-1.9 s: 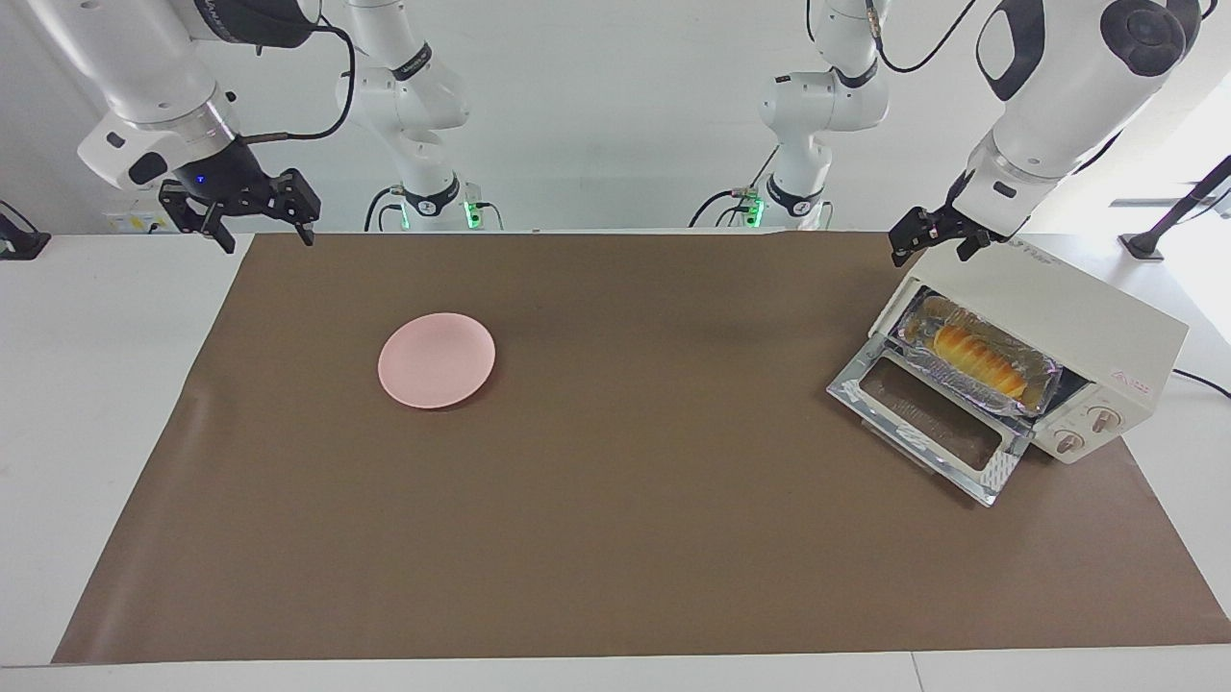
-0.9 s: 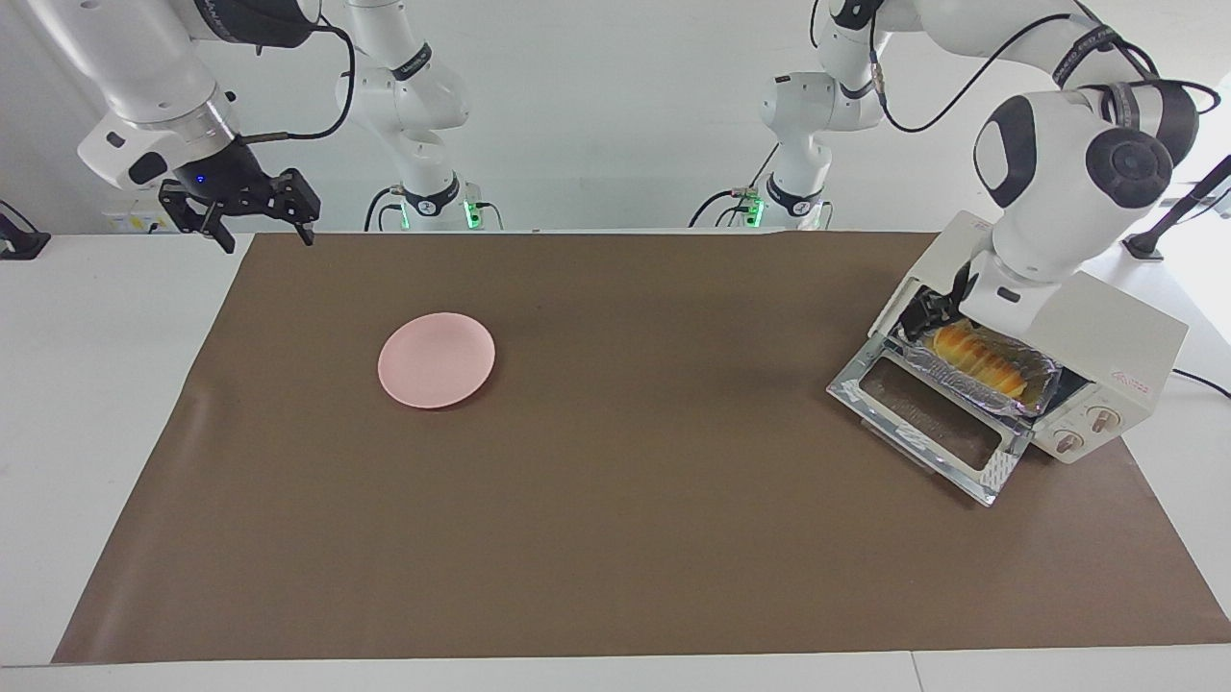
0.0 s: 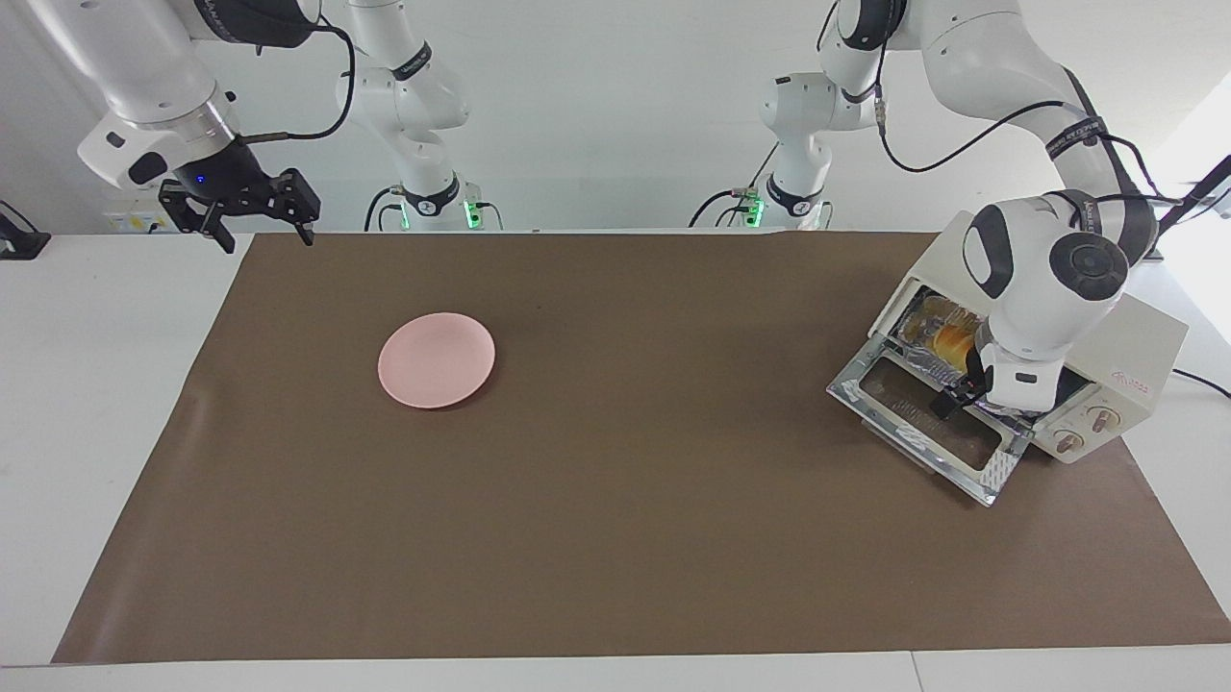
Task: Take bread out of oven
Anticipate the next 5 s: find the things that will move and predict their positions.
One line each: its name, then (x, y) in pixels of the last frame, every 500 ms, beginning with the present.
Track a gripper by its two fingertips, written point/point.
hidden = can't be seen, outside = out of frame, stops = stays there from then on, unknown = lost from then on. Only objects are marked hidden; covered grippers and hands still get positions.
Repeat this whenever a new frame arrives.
foil tray: (977, 354) (977, 354) (975, 356) (931, 382) (811, 375) (717, 376) (691, 390) stops
golden bread loaf: (979, 359) (979, 359) (977, 361) (936, 392) (811, 388) (714, 389) (690, 402) stops
robot's left gripper: (947, 416)/(993, 386) (942, 408)/(986, 378) (937, 405)/(959, 388) (935, 400)/(936, 400) (730, 380)/(731, 380) (662, 387)/(663, 387) (652, 404)/(657, 403) (692, 386)/(739, 369) (860, 295)/(915, 280) (871, 278)/(928, 268) (884, 277)/(941, 267)
robot's right gripper: (234, 247)/(307, 240) (234, 247)/(307, 240) (234, 247)/(307, 240) (234, 247)/(307, 240) (234, 247)/(307, 240) (234, 247)/(307, 240) (233, 247)/(307, 240) (234, 247)/(308, 240) (300, 263)/(373, 253) (505, 330)/(566, 318) (602, 397)/(655, 386)

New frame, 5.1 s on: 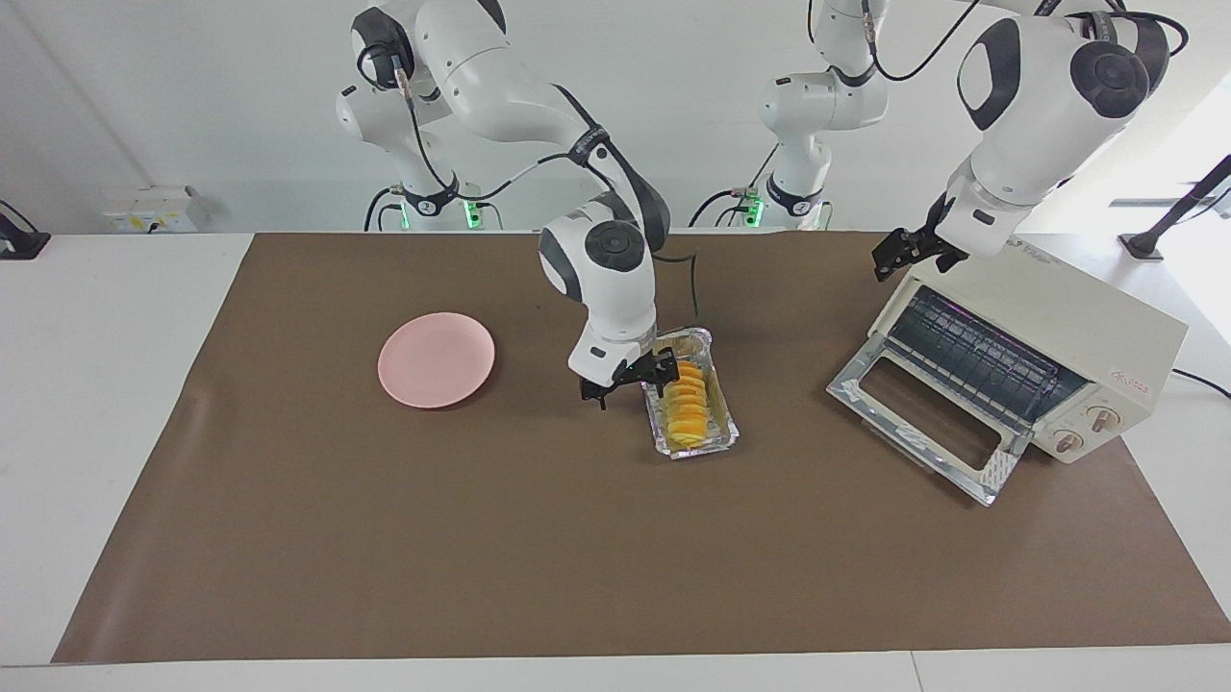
foil tray: (683, 392) (683, 392) (683, 392) (683, 392) (665, 397) (574, 438) (479, 476) (440, 497) stops
golden bread loaf: (685, 404) (685, 404) (685, 404) (683, 404) (663, 411) (575, 451) (485, 487) (448, 507) stops
robot's right gripper: (605, 406)/(657, 396) (606, 418)/(658, 408) (624, 418)/(654, 412) (646, 412)/(647, 412) (626, 413)/(627, 413) (530, 448)/(531, 448) (415, 491)/(416, 491) (402, 511)/(403, 511) (399, 512)/(406, 511) (380, 495)/(432, 485) (405, 498)/(463, 488)

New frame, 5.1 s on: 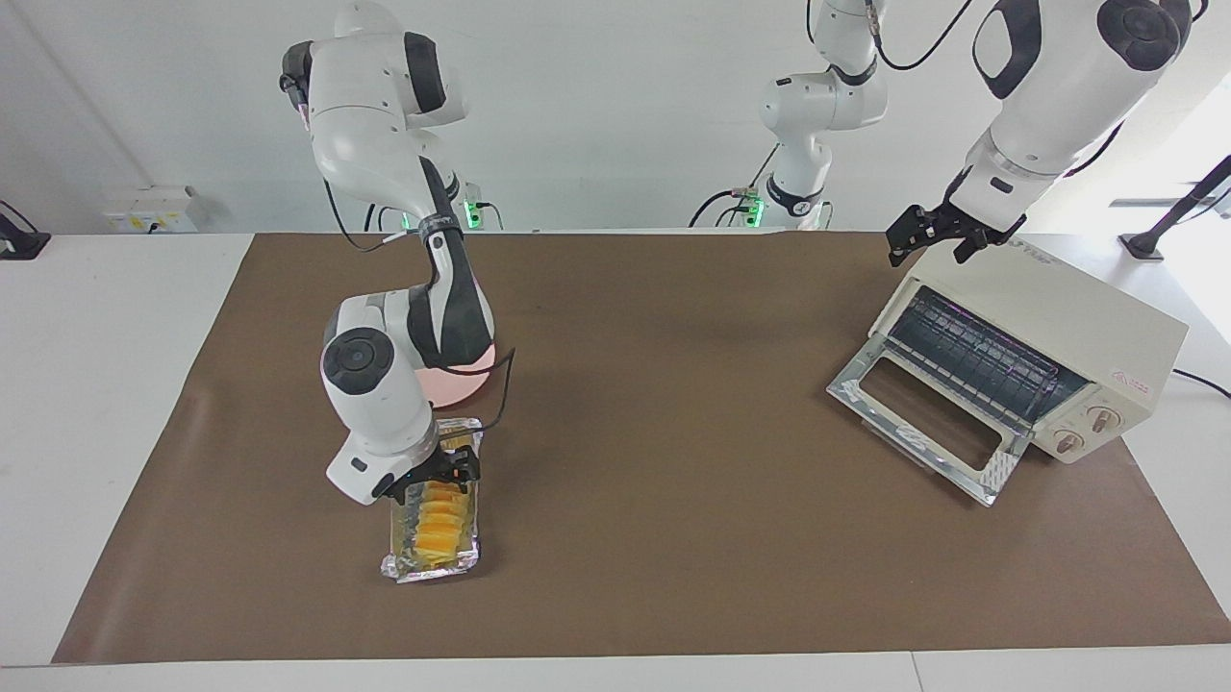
golden bread loaf: (442, 511) (439, 517) (432, 506) (417, 454) (420, 404) (439, 378) (457, 352) stops
robot's right gripper: (404, 499)/(462, 489) (421, 506)/(451, 500) (431, 502)/(438, 501) (414, 442)/(419, 441) (420, 357)/(425, 356) (455, 335)/(459, 334) (457, 344)/(461, 344) (444, 347)/(459, 346) (380, 331)/(437, 324) (289, 280)/(357, 266) (265, 207)/(338, 193)

